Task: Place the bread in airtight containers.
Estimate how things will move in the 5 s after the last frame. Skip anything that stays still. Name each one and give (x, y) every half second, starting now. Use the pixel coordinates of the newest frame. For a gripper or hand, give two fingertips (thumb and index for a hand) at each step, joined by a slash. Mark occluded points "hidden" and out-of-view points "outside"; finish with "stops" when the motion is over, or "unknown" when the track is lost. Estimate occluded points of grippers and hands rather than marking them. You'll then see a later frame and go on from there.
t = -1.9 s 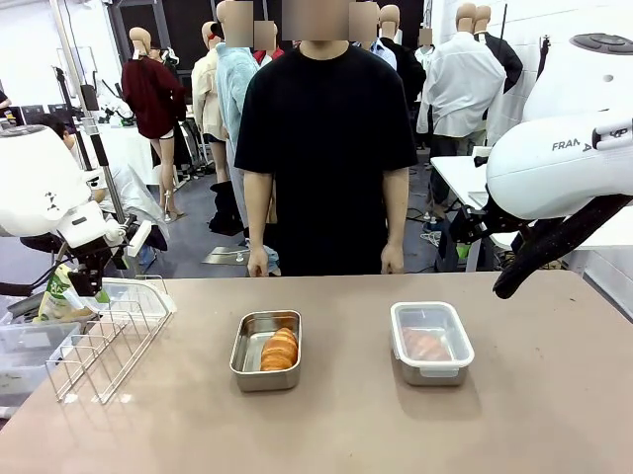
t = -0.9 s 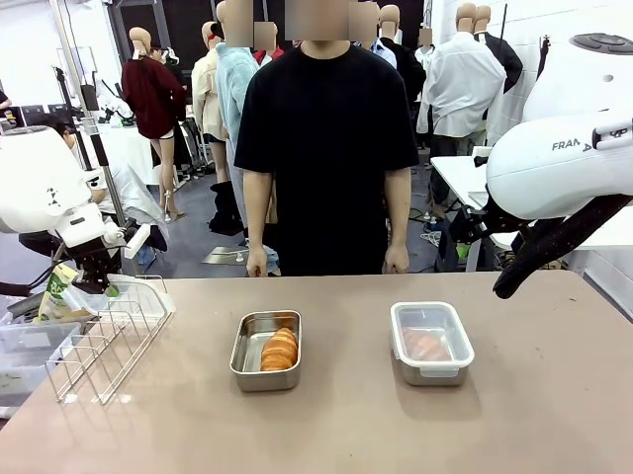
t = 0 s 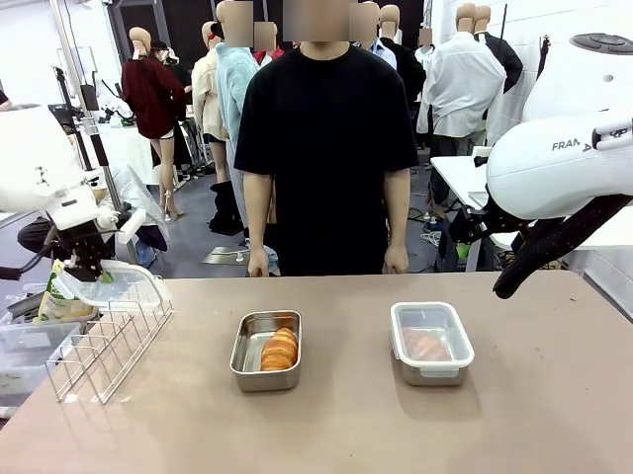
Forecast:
clear plastic lid with white rim: (112, 285) (109, 263) (144, 234) (228, 195) (277, 199) (282, 197) stops
hand on the left: (266, 276)/(258, 281) (266, 276)/(258, 281) (265, 276)/(257, 281) (266, 276)/(258, 281) (267, 276)/(259, 281) (267, 276)/(259, 281) (269, 276)/(260, 281) (270, 276)/(261, 281) (272, 240)/(271, 251) (252, 195)/(258, 208) (247, 185)/(253, 198)
hand on the right: (388, 272)/(397, 276) (388, 272)/(397, 276) (388, 272)/(397, 276) (389, 272)/(398, 276) (389, 272)/(398, 276) (389, 272)/(397, 276) (388, 272)/(397, 276) (388, 272)/(397, 276) (372, 250)/(373, 258) (324, 210)/(321, 227) (313, 203)/(311, 219)
robot's left gripper: (108, 285)/(110, 282) (93, 265)/(96, 262) (120, 234)/(123, 231) (203, 189)/(205, 186) (257, 192)/(259, 189) (262, 190)/(264, 186) (267, 194)/(269, 191) stops

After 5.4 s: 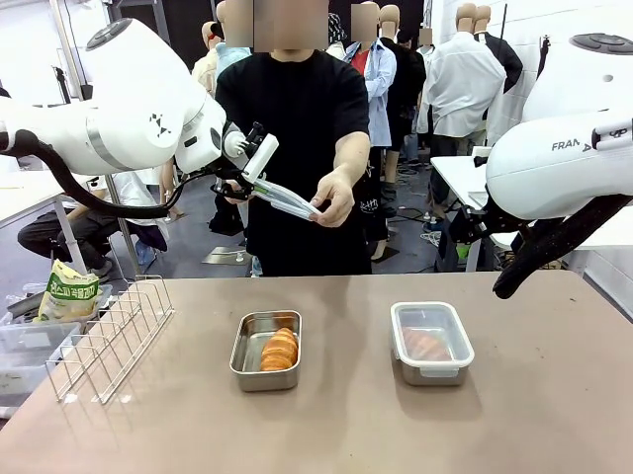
robot's left gripper: (266, 193)/(268, 190) (265, 193)/(267, 190) (266, 193)/(268, 190) (262, 201)/(276, 181) (254, 206)/(279, 170) stops

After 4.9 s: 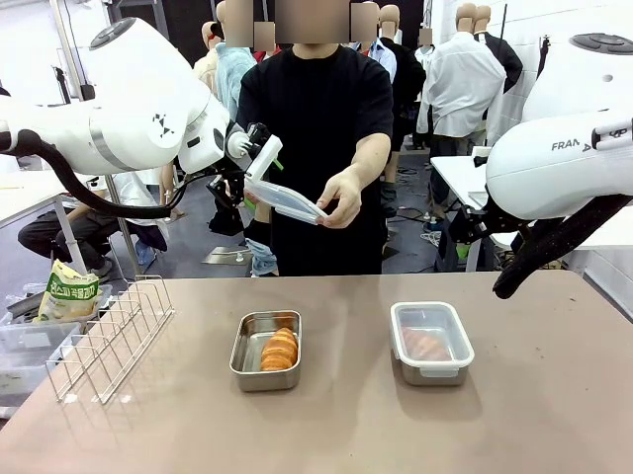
clear plastic lid with white rim: (285, 201) (279, 236) (274, 271) (269, 306) (266, 340) stops
hand on the left: (248, 185)/(257, 201) (247, 222)/(246, 238) (245, 260)/(235, 275) (244, 296)/(225, 310) (241, 327)/(223, 340) (246, 326)/(225, 339) (246, 323)/(230, 339) (257, 289)/(255, 303) (268, 255)/(279, 268) (274, 240)/(289, 252) (271, 254)/(277, 264)
hand on the right: (318, 206)/(318, 221) (313, 234)/(317, 252) (307, 262)/(316, 283) (302, 291)/(315, 315) (299, 326)/(315, 348) (298, 329)/(313, 351) (297, 331)/(307, 348) (315, 291)/(323, 306) (332, 252)/(339, 265) (349, 234)/(354, 245) (363, 247)/(368, 256)

